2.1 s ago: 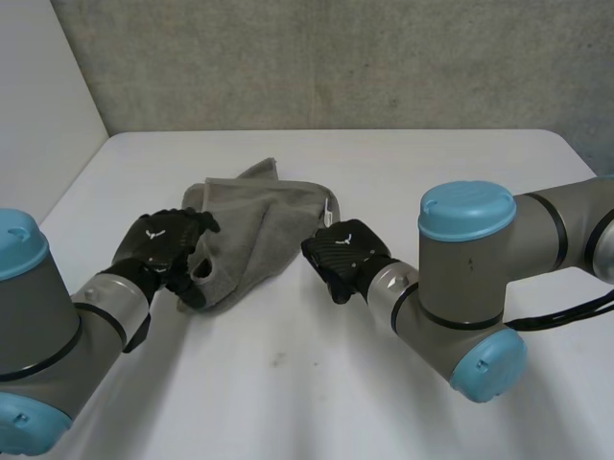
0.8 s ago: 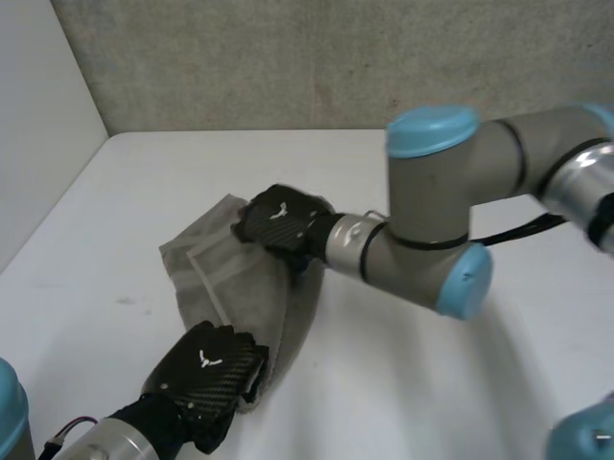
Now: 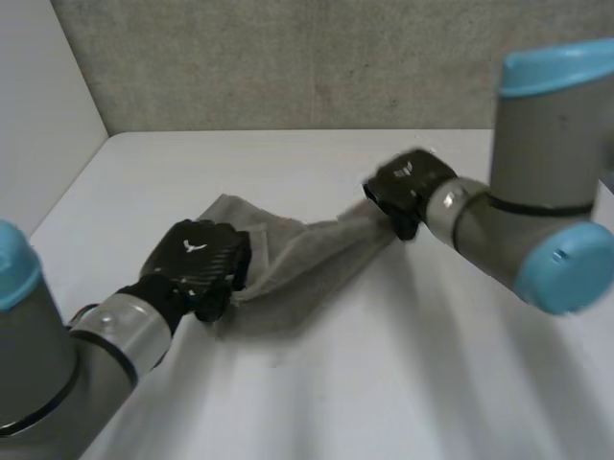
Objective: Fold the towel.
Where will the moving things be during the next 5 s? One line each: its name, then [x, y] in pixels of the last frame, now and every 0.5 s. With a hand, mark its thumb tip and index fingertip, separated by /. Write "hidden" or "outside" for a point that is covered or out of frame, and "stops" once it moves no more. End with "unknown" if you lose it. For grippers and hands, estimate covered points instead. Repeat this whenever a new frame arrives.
gray towel: [284, 263] [317, 303] [312, 174] [324, 220] [349, 270] [343, 283] [343, 283] [345, 283] [352, 285] [359, 291] [366, 303]
left robot hand: [224, 303]/[238, 287] [260, 342]/[274, 329] [270, 109]/[280, 94] [243, 245]/[254, 232] [238, 332]/[251, 315] [236, 356]/[249, 341] [236, 356]/[249, 341] [239, 361]/[253, 345] [256, 386]/[274, 367] [266, 372]/[295, 332] [266, 312]/[309, 238]
right robot hand: [400, 232]/[378, 206] [451, 365]/[416, 336] [409, 84]/[391, 53] [398, 247]/[378, 216] [436, 347]/[401, 315] [428, 297]/[386, 250] [417, 299]/[386, 268] [419, 301]/[396, 282] [470, 302]/[445, 281] [507, 304]/[480, 281] [520, 308]/[492, 283]

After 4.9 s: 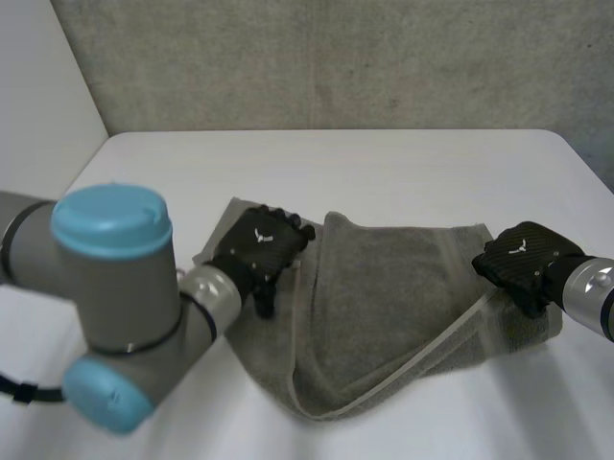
gray towel: [366, 303] [366, 304] [366, 304] [359, 302] [348, 297] [336, 292] [333, 287] [330, 283] [333, 280] [345, 282] [365, 288]
left robot hand: [266, 314]/[312, 236] [267, 300]/[300, 249] [267, 286]/[288, 263] [232, 282]/[247, 269] [172, 284]/[188, 271] [112, 287]/[129, 272] [135, 280]/[151, 242] [157, 273]/[173, 211] [171, 276]/[187, 197] [171, 292]/[188, 208] [168, 297]/[187, 209]
right robot hand: [521, 308]/[492, 283] [517, 311]/[489, 286] [513, 314]/[486, 290] [529, 310]/[502, 287] [557, 302]/[532, 279] [586, 293]/[561, 271] [554, 269]/[527, 230] [521, 245]/[493, 189] [514, 247]/[488, 189] [546, 285]/[526, 251] [507, 246]/[489, 222]

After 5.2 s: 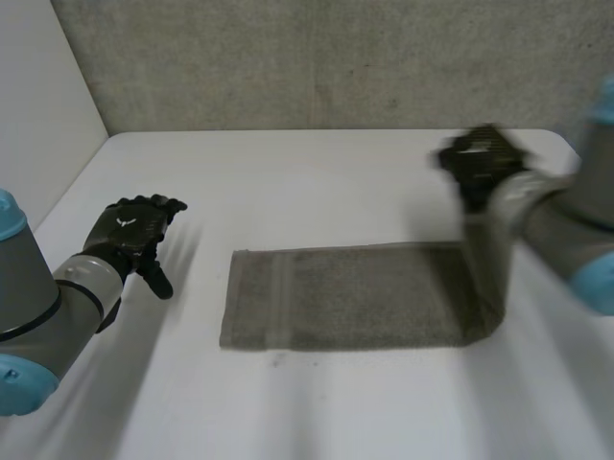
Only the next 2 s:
gray towel: [376, 291] [328, 292] [319, 294] [303, 296] [288, 299]
right robot hand: [473, 210]/[454, 186] [242, 351]/[217, 327] [403, 354]/[366, 286] [330, 351]/[289, 294] [256, 348]/[213, 303]

